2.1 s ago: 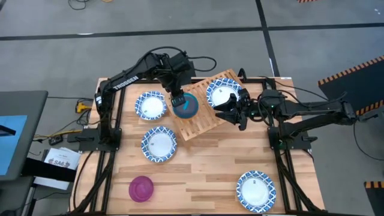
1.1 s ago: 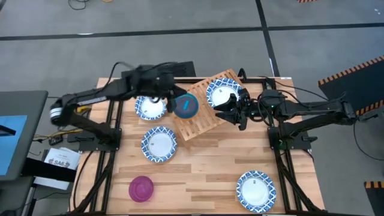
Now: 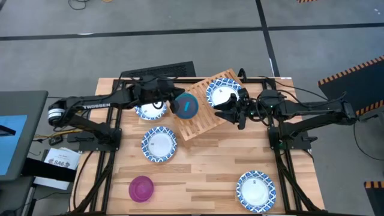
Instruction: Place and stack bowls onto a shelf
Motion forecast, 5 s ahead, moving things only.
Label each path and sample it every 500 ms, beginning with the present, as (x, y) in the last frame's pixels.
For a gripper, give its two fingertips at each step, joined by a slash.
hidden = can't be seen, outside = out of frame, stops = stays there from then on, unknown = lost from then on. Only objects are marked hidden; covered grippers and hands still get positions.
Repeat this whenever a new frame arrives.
blue patterned paper bowl: (256, 191) (256, 191) (256, 191) (256, 191) (256, 191) (256, 191) (256, 191) (251, 193) (235, 179) (218, 113) (224, 90)
robot's left gripper: (185, 90)/(185, 90) (185, 91)/(185, 91) (173, 101)/(173, 101) (170, 104)/(170, 104) (170, 105)/(170, 105) (170, 104)/(170, 104) stops
robot's right gripper: (215, 113)/(213, 108) (215, 113)/(213, 108) (215, 111)/(213, 105) (215, 109)/(214, 104) (231, 163)/(231, 159) (261, 180)/(265, 173) (260, 181)/(264, 174) (261, 183)/(261, 183) (238, 176)/(238, 176) (233, 99)/(233, 99) (235, 90)/(235, 90)

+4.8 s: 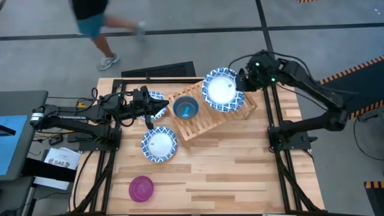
blue patterned paper bowl: (151, 106) (151, 106) (151, 106) (151, 106) (151, 106) (151, 106) (151, 106) (151, 106) (151, 106) (151, 106) (147, 97)
robot's left gripper: (169, 102)/(169, 102) (169, 102)/(169, 102) (169, 102)/(169, 102) (169, 102)/(169, 102) (169, 102)/(169, 102) (169, 101)/(169, 101) (168, 99)/(168, 99) (145, 101)/(147, 105) (146, 115)/(148, 121) (149, 116)/(149, 122) (148, 113)/(148, 113)
robot's right gripper: (236, 90)/(236, 90) (238, 93)/(239, 93) (237, 91)/(239, 91) (240, 88)/(246, 88) (251, 93)/(256, 90) (250, 100)/(249, 96) (246, 101)/(246, 97) (242, 102)/(242, 98) (238, 103)/(239, 99) stops

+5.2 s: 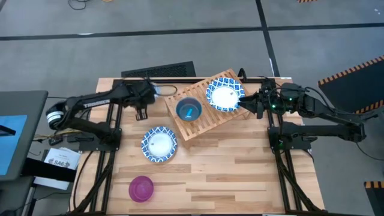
blue patterned paper bowl: (145, 92) (149, 58) (205, 61) (218, 77) (228, 90) (227, 92) stops
robot's left gripper: (144, 104)/(144, 104) (149, 71)/(149, 71) (194, 74)/(194, 74) (217, 94)/(217, 94) (217, 97)/(217, 98) (218, 93)/(216, 100) (198, 86)/(199, 94) (162, 94)/(163, 101) (150, 92)/(152, 99) (152, 137)/(151, 144) (142, 173)/(140, 181)
robot's right gripper: (238, 103)/(239, 99) (238, 102)/(239, 98) (242, 90)/(241, 86) (250, 83)/(247, 78) (249, 83)/(247, 78) (249, 83)/(247, 79) (246, 85)/(244, 81) (246, 86)/(244, 82) (245, 86)/(243, 82) (238, 91)/(236, 87) (236, 94)/(235, 90)

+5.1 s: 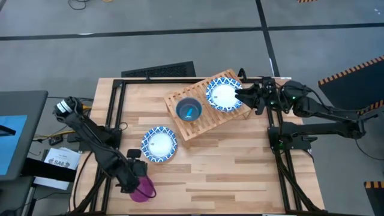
purple plastic bowl: (141, 189) (140, 188) (134, 191) (153, 153) (183, 102) (189, 106) stops
robot's left gripper: (141, 171)/(139, 178) (138, 173)/(138, 180) (135, 183)/(135, 183) (152, 129)/(152, 129) (179, 92)/(179, 92) (187, 95)/(187, 95) (184, 95)/(184, 95) (186, 95)/(186, 95) (186, 95)/(186, 96) (186, 90)/(187, 95) (193, 85)/(194, 88)
robot's right gripper: (235, 95)/(235, 91) (234, 97)/(234, 93) (234, 98)/(234, 94) (233, 99)/(234, 95) (233, 100)/(234, 96) (233, 102)/(234, 98) stops

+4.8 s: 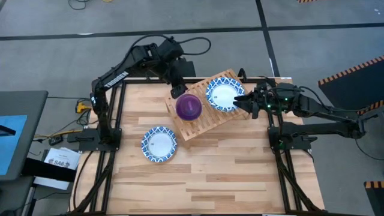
blue patterned paper bowl: (159, 144) (159, 144) (159, 144) (159, 144) (159, 144) (159, 144) (159, 144) (159, 144) (159, 143) (156, 137) (154, 132)
robot's left gripper: (187, 84)/(188, 89) (196, 86)/(196, 86) (196, 88)/(196, 88) (193, 89)/(193, 89) (194, 92)/(194, 92) (191, 84)/(191, 84) (174, 108)/(174, 108) (166, 117)/(167, 119) (156, 150)/(155, 159) (155, 154)/(155, 163) (149, 158)/(149, 159)

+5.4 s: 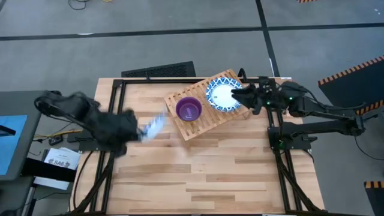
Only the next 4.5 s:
blue patterned paper bowl: (152, 127) (177, 115) (203, 102) (228, 89) (226, 92) stops
robot's left gripper: (142, 143)/(142, 143) (171, 108)/(171, 108) (207, 103)/(207, 103) (214, 97)/(214, 97) (216, 95)/(213, 100) (204, 89)/(202, 97) (194, 100)/(194, 100) (178, 111)/(178, 111) (161, 117)/(161, 117) (145, 121)/(145, 121)
robot's right gripper: (231, 96)/(231, 91) (246, 83)/(242, 78) (246, 84)/(242, 79) (246, 85)/(241, 79) (246, 85)/(241, 79) (245, 85)/(241, 79) (238, 90)/(235, 85) (237, 93)/(235, 86) (237, 94)/(235, 90) (237, 94)/(237, 94)

